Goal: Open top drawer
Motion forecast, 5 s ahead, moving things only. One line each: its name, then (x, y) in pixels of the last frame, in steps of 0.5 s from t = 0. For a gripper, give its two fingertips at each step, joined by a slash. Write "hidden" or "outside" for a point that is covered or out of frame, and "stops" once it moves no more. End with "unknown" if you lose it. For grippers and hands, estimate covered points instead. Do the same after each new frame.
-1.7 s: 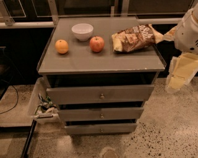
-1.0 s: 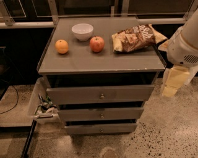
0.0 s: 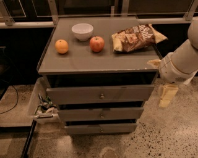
robot gripper: (148, 63)/(162, 107) (146, 65)/(163, 109) (142, 68)/(157, 111) (138, 73)/(149, 112) (133, 77)/(140, 114) (130, 78)/(136, 113) (126, 78)/(132, 112) (124, 79)/(130, 112) (124, 82)/(128, 107) (124, 85)/(125, 100) (124, 88)/(124, 99)

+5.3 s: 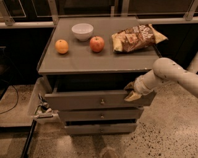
gray wooden drawer: (100, 84) (100, 84) (100, 85) (100, 87) (101, 87) (101, 87) (101, 87) (101, 88) (101, 90) stops
robot gripper: (124, 89)/(125, 100) (124, 89)/(125, 100) (124, 90)/(125, 101) (125, 91)/(125, 102) (125, 92)/(126, 103) (125, 92)/(126, 103) (125, 92)/(126, 103) (127, 93)/(127, 105) (129, 95)/(129, 107) (130, 94)/(132, 111) (129, 86)/(136, 120)

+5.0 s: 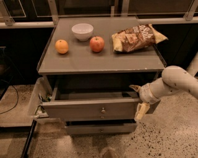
gray wooden drawer: (101, 91) (101, 92) (101, 95) (101, 95) (101, 95) (101, 95) (101, 96) (101, 98) (101, 101) stops
robot gripper: (129, 86)/(136, 120) (128, 93)/(132, 117) (129, 100)/(131, 114) (130, 100)/(130, 113) (130, 100)/(131, 112) (130, 100)/(133, 117) (130, 98)/(141, 128) (132, 100)/(140, 128) (131, 108)/(135, 121) (133, 109)/(135, 121) (133, 108)/(135, 121)

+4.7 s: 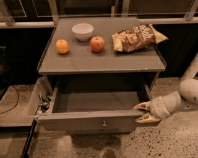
gray wooden drawer: (102, 102) (102, 102) (102, 103) (102, 104) (102, 105) (102, 107) (102, 109) stops
robot gripper: (133, 108)/(135, 120) (133, 109)/(135, 121) (133, 110)/(135, 121) (133, 111)/(136, 122) (132, 112)/(136, 122) (134, 115)/(137, 125) (135, 117)/(138, 127) (135, 114)/(140, 130) (135, 104)/(148, 136) (135, 97)/(153, 139) (136, 85)/(153, 130)

